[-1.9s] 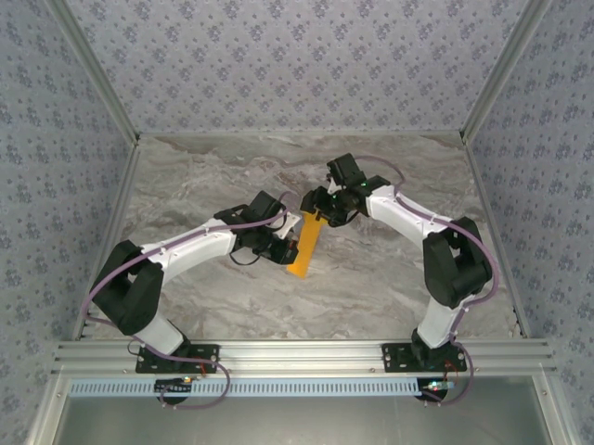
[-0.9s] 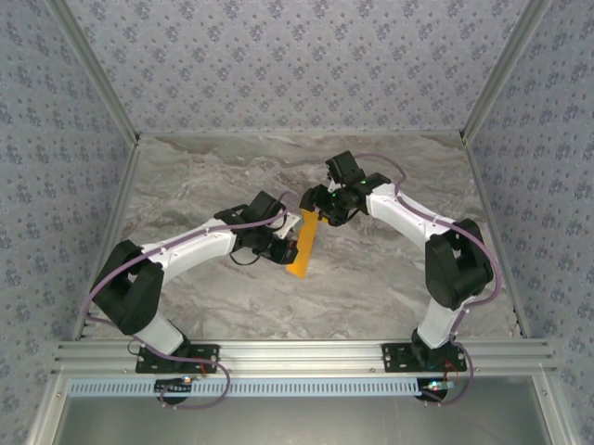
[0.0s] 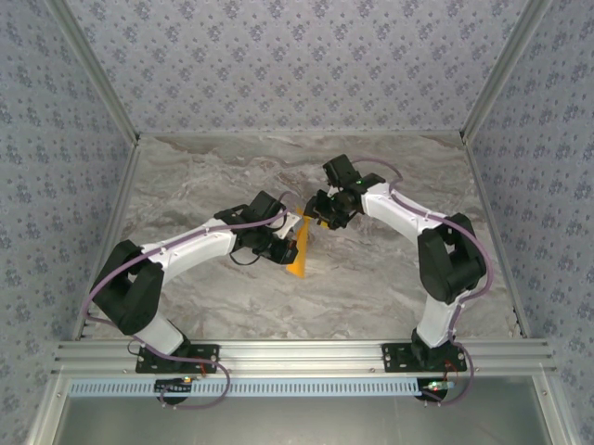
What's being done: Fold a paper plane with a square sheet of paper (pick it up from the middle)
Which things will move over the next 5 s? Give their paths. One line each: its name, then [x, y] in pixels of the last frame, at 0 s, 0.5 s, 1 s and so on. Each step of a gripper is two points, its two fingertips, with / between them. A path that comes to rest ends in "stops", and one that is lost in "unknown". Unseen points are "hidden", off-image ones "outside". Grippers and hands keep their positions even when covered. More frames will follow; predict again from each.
orange paper sheet: [298, 242] [298, 242] [294, 244] [293, 248] [301, 250] [303, 249] [302, 248] [302, 249] [304, 250] [304, 255] [302, 258]
robot's left gripper: [294, 258]/[295, 258] [294, 258]/[294, 258] [271, 246]/[288, 247] [278, 249]/[287, 246] [285, 257]/[289, 256] [290, 256]/[293, 255] [290, 256]/[293, 255] [290, 256]/[293, 255] [285, 255]/[289, 254] [272, 251]/[276, 249] [272, 247]/[274, 246]
robot's right gripper: [307, 217]/[318, 223] [308, 219]/[312, 221] [311, 219]/[312, 219] [308, 219]/[309, 220] [299, 218]/[311, 224] [298, 252]/[315, 247] [287, 271]/[309, 258] [299, 261]/[307, 258] [312, 256]/[312, 256] [299, 261]/[300, 261] [290, 259]/[291, 259]

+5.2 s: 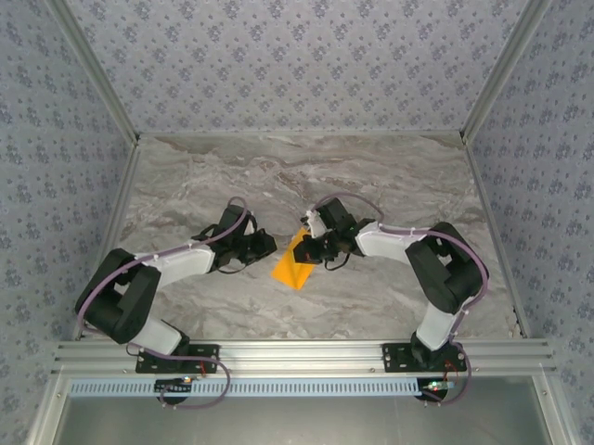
robot's left gripper: [274, 249]/[276, 247] [279, 249]/[281, 248] [287, 255]/[288, 254] [291, 252]/[292, 251] [292, 254]/[292, 254] [292, 254]/[293, 254] [296, 260]/[298, 260] [292, 266]/[293, 265] [292, 266]/[293, 266] [296, 260]/[298, 259] [304, 253]/[305, 253]
robot's right gripper: [293, 260]/[293, 260] [295, 258]/[296, 258] [298, 259]/[299, 259] [299, 260]/[299, 260] [298, 260]/[305, 260] [301, 258]/[303, 258] [308, 258]/[309, 258] [313, 255]/[314, 255] stops

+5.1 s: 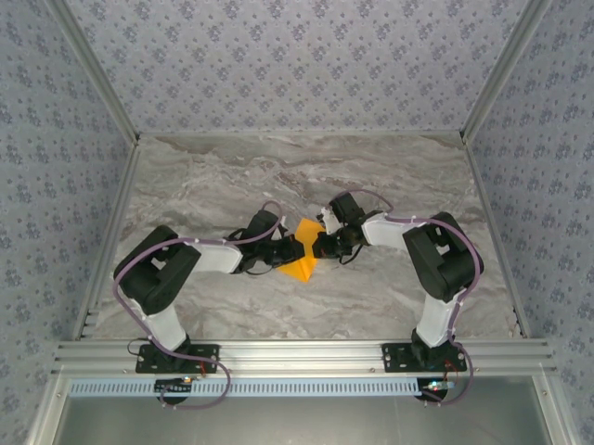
robot's left gripper: [304, 254]/[305, 253] [302, 256]/[303, 256] [301, 258]/[301, 258] [301, 259]/[301, 259] [301, 259]/[301, 259] [300, 259]/[301, 259] [300, 259]/[301, 259] [300, 259]/[301, 258] [300, 258]/[300, 258] [283, 243]/[283, 243] [295, 239]/[295, 239]
robot's right gripper: [314, 256]/[314, 256] [313, 255]/[314, 255] [312, 255]/[313, 255] [318, 245]/[325, 245] [306, 268]/[306, 268] [304, 276]/[304, 276] [307, 281]/[308, 281] [306, 275]/[306, 275] [305, 277]/[305, 277] stops

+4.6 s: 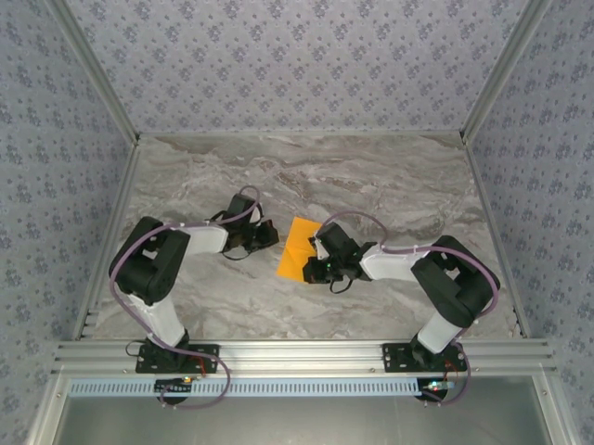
robot's left gripper: [278, 240]/[278, 240] [297, 244]/[297, 244] [298, 254]/[298, 254] [298, 255]/[298, 255] [299, 246]/[299, 246] [304, 260]/[305, 260] [303, 261]/[303, 261] [302, 260]/[305, 259] [290, 250]/[304, 243] [288, 264]/[301, 254] [297, 263]/[305, 255]
robot's right gripper: [306, 278]/[306, 278] [310, 280]/[310, 280] [320, 284]/[320, 284] [307, 267]/[308, 267] [309, 272]/[309, 272] [309, 272]/[310, 272] [316, 280]/[316, 279] [335, 284]/[337, 284] [317, 252]/[328, 255] [316, 254]/[318, 254] [319, 251]/[320, 251]

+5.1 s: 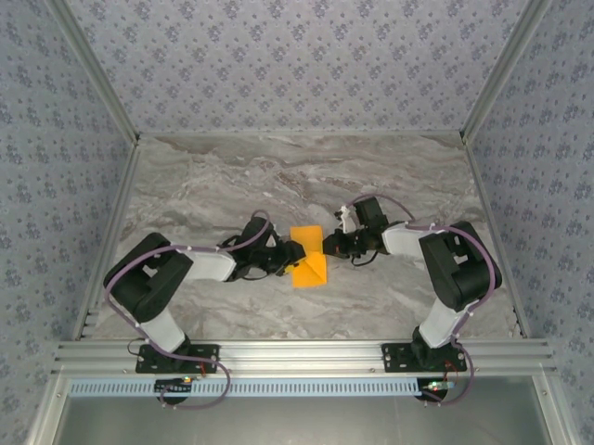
orange paper sheet: [308, 256] [309, 255] [279, 226] [235, 228] [261, 245] [264, 247] [270, 249] [283, 254] [296, 259] [302, 261] [302, 261]
robot's left gripper: [297, 264]/[306, 256] [308, 251]/[309, 250] [286, 225]/[287, 225] [242, 232]/[242, 232] [265, 248]/[270, 251] [278, 228]/[307, 232] [195, 242]/[226, 227] [187, 256]/[215, 236] [209, 252]/[235, 234] [271, 250]/[283, 244] [293, 252]/[295, 251]
robot's right gripper: [320, 251]/[321, 251] [321, 246]/[328, 248] [339, 223]/[364, 228] [348, 228]/[375, 238] [355, 233]/[383, 245] [353, 232]/[379, 242] [269, 241]/[279, 240] [250, 259]/[258, 256] [285, 276]/[294, 271] [316, 260]/[333, 263] [318, 266]/[331, 271]

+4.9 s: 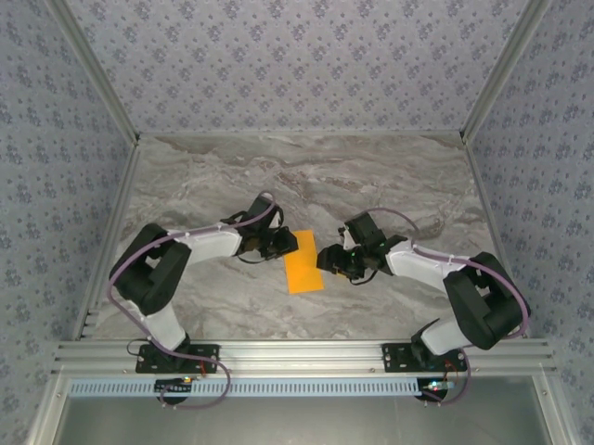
robot's right gripper: [318, 266]/[332, 271] [317, 274]/[327, 278] [315, 283]/[322, 285] [313, 276]/[314, 277] [300, 270]/[301, 270] [300, 270]/[300, 270] [298, 267]/[298, 267] [297, 267]/[297, 267] [296, 267]/[296, 267] [295, 267]/[295, 267] [290, 265]/[296, 267]

